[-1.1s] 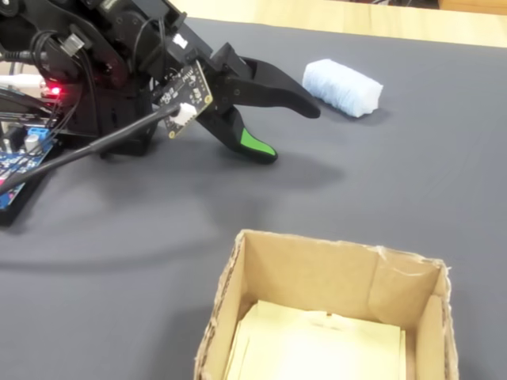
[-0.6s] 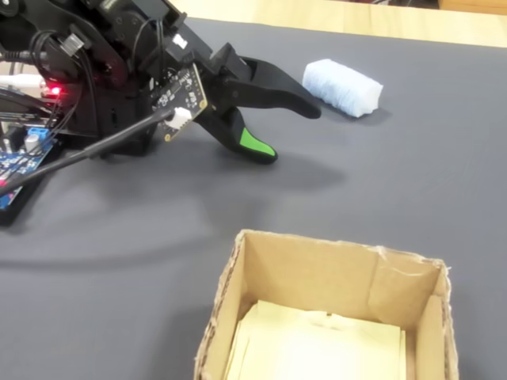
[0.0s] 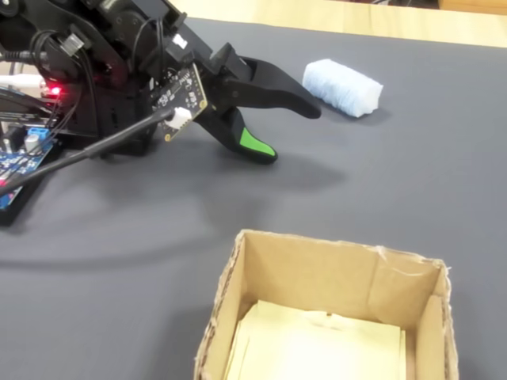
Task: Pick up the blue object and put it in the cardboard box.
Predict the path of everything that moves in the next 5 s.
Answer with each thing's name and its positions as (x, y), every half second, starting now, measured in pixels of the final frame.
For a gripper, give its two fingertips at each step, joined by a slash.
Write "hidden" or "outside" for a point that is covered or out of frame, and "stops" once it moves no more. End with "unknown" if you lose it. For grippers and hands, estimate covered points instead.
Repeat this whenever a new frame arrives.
light blue yarn-wrapped foam roll: (342, 88) (342, 88) (342, 88) (342, 88) (342, 88) (342, 86) (352, 67) (386, 73) (397, 160) (345, 260) (340, 351)
black gripper with green pad: (274, 158)/(318, 114) (274, 157)/(320, 111) (302, 108)/(317, 106) (347, 55)/(317, 107) (370, 79)/(341, 118) (369, 85)/(355, 108) (350, 88)/(379, 64) (364, 116)/(405, 84) (351, 194)/(386, 189) (306, 268)/(318, 274) (299, 268)/(314, 259)

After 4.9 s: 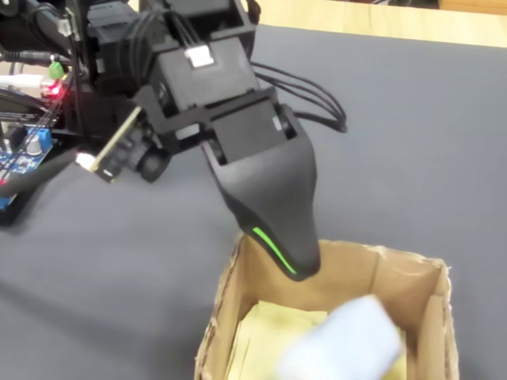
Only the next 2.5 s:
light blue yarn-wrapped foam roll: (341, 351) (335, 352) (330, 353) stops
black gripper with green pad: (299, 278)/(311, 272) (300, 226)/(325, 204) (302, 175)/(339, 137) (292, 149)/(336, 103) (275, 156)/(318, 115) (275, 156)/(318, 115)

